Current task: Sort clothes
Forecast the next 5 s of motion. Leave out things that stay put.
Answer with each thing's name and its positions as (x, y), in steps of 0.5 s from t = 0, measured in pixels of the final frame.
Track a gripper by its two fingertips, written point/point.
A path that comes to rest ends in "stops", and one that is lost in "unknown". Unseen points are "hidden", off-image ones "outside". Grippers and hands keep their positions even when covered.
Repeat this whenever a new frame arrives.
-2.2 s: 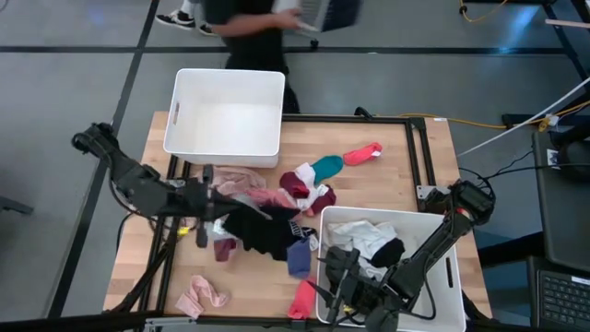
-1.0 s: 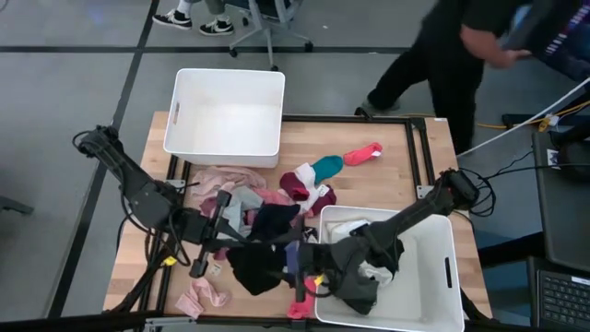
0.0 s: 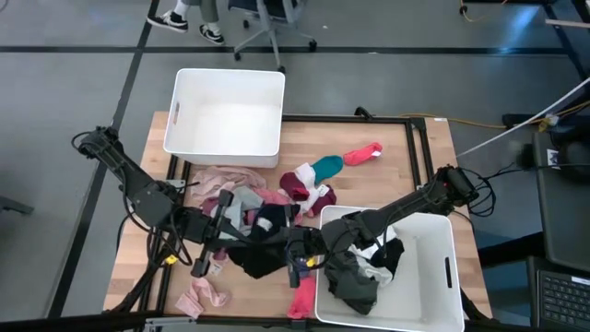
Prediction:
black garment: (257, 254) (269, 249) (334, 258) (373, 261) (384, 258) (387, 260) (390, 261) stops
robot's left gripper: (252, 243)/(252, 244) (250, 235)/(247, 245) (249, 234)/(245, 246) (257, 248)/(254, 259) (261, 253)/(258, 264) (261, 254)/(259, 265) (256, 254)/(254, 265) (241, 244)/(239, 255) (227, 233)/(226, 243) (229, 226)/(228, 236) (231, 225)/(230, 235)
robot's right gripper: (254, 249)/(254, 246) (270, 245)/(270, 244) (341, 248)/(341, 247) (378, 255)/(378, 254) (386, 253)/(386, 252) (389, 264)/(399, 251) (371, 267)/(379, 248) (306, 248)/(310, 225) (260, 232)/(262, 211) (266, 229)/(267, 210) (269, 223)/(270, 214)

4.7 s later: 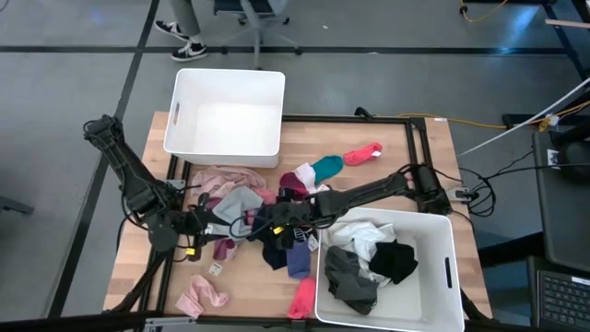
navy underwear with lettered waistband: (278, 233) (278, 232) (281, 221) (286, 196) (324, 198) (380, 254) (374, 258) (369, 264) stops
robot's left gripper: (230, 226)/(229, 236) (231, 225)/(230, 235) (231, 225)/(230, 235) (231, 224)/(230, 234) (231, 224)/(230, 234) (231, 223)/(230, 233) (231, 223)/(230, 233) (231, 223)/(230, 233) (231, 222)/(230, 232) (230, 206)/(232, 215) (240, 202)/(243, 210)
robot's right gripper: (269, 228)/(270, 210) (269, 218)/(269, 217) (272, 200)/(272, 199) (294, 169)/(294, 168) (348, 176)/(347, 175) (395, 220)/(394, 219) (379, 227)/(379, 227) (370, 244)/(370, 243) (372, 259)/(379, 245) (341, 227)/(349, 206) (301, 245)/(309, 226)

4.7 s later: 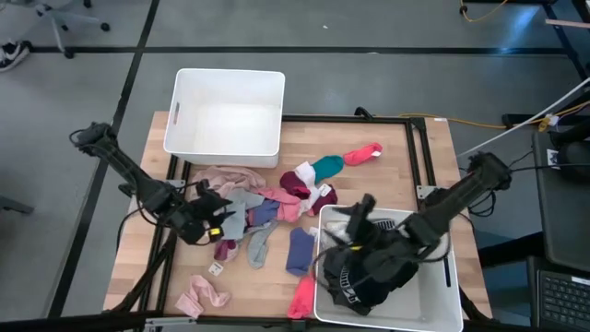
gray sock: (233, 210) (234, 210) (235, 210) (243, 192) (234, 130) (235, 124) (240, 135) (242, 141) stops
white plastic bin: (387, 268) (385, 267) (382, 266) (379, 266) stops
robot's left gripper: (233, 203)/(236, 211) (244, 201)/(246, 209) (245, 207)/(245, 207) (249, 176)/(249, 176) (228, 103)/(228, 103) (233, 103)/(233, 103) (236, 121)/(236, 121) (233, 112)/(240, 121) (249, 183)/(248, 194) (250, 230)/(248, 241) (257, 226)/(257, 236)
robot's right gripper: (323, 230)/(332, 210) (296, 248)/(305, 229) (297, 249)/(304, 230) (295, 238)/(302, 220) (290, 234)/(297, 215) stops

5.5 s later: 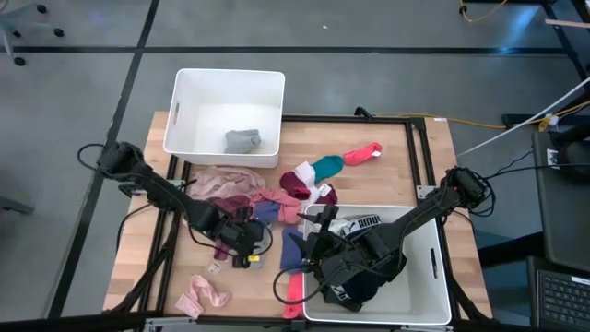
long gray sock: (258, 243) (257, 243) (256, 242) (256, 241) (255, 240) (254, 238) (254, 223) (252, 186) (247, 172) (239, 231) (245, 222)
gray ankle sock: (258, 237) (257, 237) (256, 237) (256, 237) (255, 236) (254, 235) (250, 222) (245, 186) (241, 173) (234, 226) (240, 219)
rose pink garment: (276, 206) (276, 206) (276, 207) (276, 207) (276, 207) (275, 209) (275, 219) (275, 228) stops
blue sock: (265, 214) (265, 214) (265, 214) (265, 214) (265, 216) (264, 217) (261, 224) stops
robot's left gripper: (260, 235)/(259, 245) (255, 228)/(256, 238) (255, 238)/(254, 248) (258, 229)/(258, 239) (255, 232)/(256, 241) (254, 238)/(254, 239) (252, 225)/(252, 226) (239, 183)/(239, 184) (225, 131)/(225, 131) (240, 206)/(240, 207) (239, 206)/(239, 209)

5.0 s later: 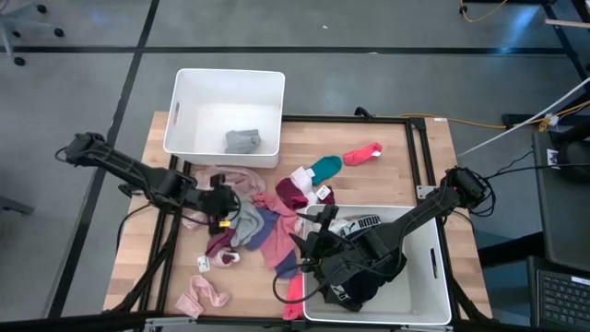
long gray sock: (245, 222) (247, 221) (248, 220) (246, 211) (241, 156) (233, 127) (234, 130) (235, 138) stops
gray ankle sock: (240, 219) (240, 218) (240, 217) (239, 217) (238, 216) (237, 216) (237, 216) (237, 216) (237, 216) (238, 209) (240, 198)
robot's left gripper: (239, 206)/(239, 209) (230, 193)/(231, 204) (233, 200)/(233, 206) (233, 180)/(233, 181) (233, 134)/(234, 134) (213, 90)/(213, 91) (212, 88)/(214, 90) (233, 114)/(238, 125) (240, 185)/(239, 196) (234, 197)/(234, 207) (234, 200)/(234, 204)

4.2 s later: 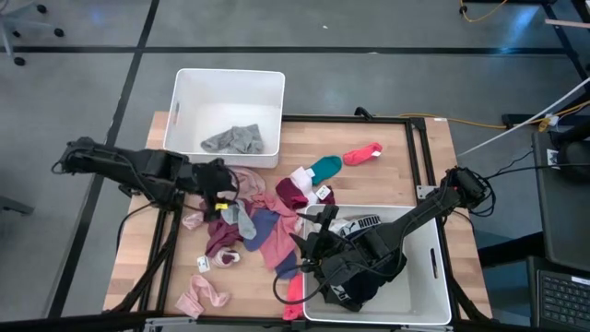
gray ankle sock: (237, 216) (239, 205) (241, 194) (243, 183) (231, 147) (221, 121) (226, 136) (230, 140) stops
robot's left gripper: (238, 191)/(237, 202) (235, 196)/(235, 207) (234, 202)/(234, 202) (239, 168)/(239, 168) (216, 106)/(216, 107) (217, 105)/(218, 106) (215, 104)/(223, 113) (238, 141)/(238, 154) (245, 180)/(244, 193) (247, 206)/(247, 217) (243, 211)/(244, 223)
robot's right gripper: (290, 232)/(298, 213) (290, 232)/(298, 213) (290, 232)/(297, 213) (290, 232)/(297, 213) (290, 230)/(298, 212) (290, 231)/(298, 212) (290, 231)/(298, 212) (290, 231)/(298, 212) (305, 228)/(312, 207) (335, 205)/(346, 186) (351, 197)/(364, 179)

